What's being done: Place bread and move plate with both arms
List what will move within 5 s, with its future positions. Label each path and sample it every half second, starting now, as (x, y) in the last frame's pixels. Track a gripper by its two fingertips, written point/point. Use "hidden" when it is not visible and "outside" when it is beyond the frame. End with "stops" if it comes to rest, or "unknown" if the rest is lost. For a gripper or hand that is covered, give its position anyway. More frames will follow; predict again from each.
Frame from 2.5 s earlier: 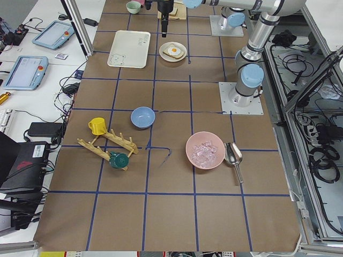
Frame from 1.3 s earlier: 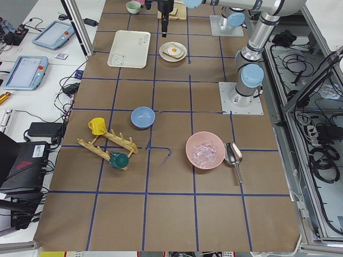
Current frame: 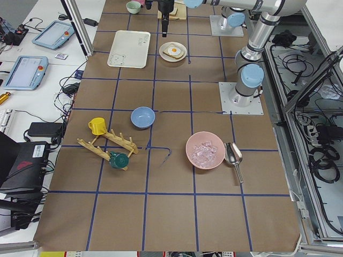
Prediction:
robot's right gripper: outside outside outside outside outside (163, 4)/outside (162, 10)/(166, 4) (163, 13)/(166, 8) (163, 13)/(166, 9) (164, 13)/(165, 11) (164, 10)/(165, 10)

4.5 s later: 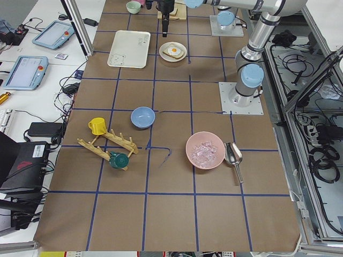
plain bread slice: (171, 12) (173, 8) (175, 5) (176, 2) (177, 23) (180, 34) (181, 42) (179, 44) (178, 47) stops
robot's right gripper: (164, 13)/(165, 11) (165, 10)/(165, 10) (166, 3)/(166, 3) outside (170, 16)/(170, 16) (174, 35)/(175, 35) (175, 40)/(175, 40) (171, 42)/(172, 42) (170, 43)/(171, 43) (165, 43)/(169, 42) (162, 33)/(166, 29)

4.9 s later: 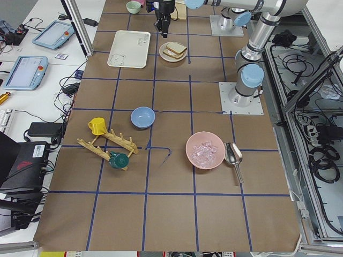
plain bread slice: (176, 48) (176, 48) (176, 48) (176, 48) (176, 48) (176, 48) (176, 48) (176, 48) (176, 46) (169, 43) hidden
round cream plate: (173, 52) (173, 52) (173, 52) (173, 52) (173, 52) (173, 52) (173, 52) (173, 52) (173, 51) (165, 47) (151, 45)
bread slice with fried egg: (173, 52) (173, 52) (173, 52) hidden hidden hidden hidden (173, 52) (173, 51) (165, 47) (151, 45)
robot's left gripper: (165, 38)/(166, 28) (165, 38)/(165, 28) (163, 44)/(163, 34) (162, 59)/(162, 47) (166, 65)/(167, 54) (169, 66)/(171, 56) (171, 67)/(172, 59) (172, 66)/(173, 60) (171, 62)/(172, 62) (164, 57)/(164, 56) (152, 52)/(152, 51)
robot's right gripper: (164, 36)/(167, 34) (161, 22)/(165, 15) (165, 12)/(166, 5) (163, 4)/outside outside outside stops

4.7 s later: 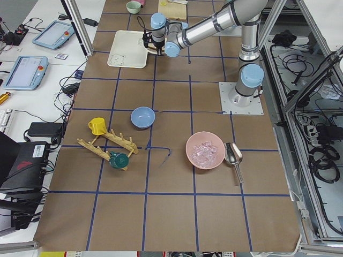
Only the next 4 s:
plain bread slice: (163, 41) hidden hidden hidden (130, 44) stops
round cream plate: (160, 45) (145, 45) (130, 45) (127, 48) stops
bread slice with fried egg: (160, 45) (145, 45) (130, 45) (127, 48) stops
robot's left gripper: (158, 54)/(158, 54) (144, 50)/(144, 49) (131, 53)/(130, 53) (125, 56)/(125, 55) (129, 59)/(129, 58) (130, 59)/(129, 52) (137, 50)/(135, 38) (154, 36)/(152, 23) (165, 34)/(164, 23)

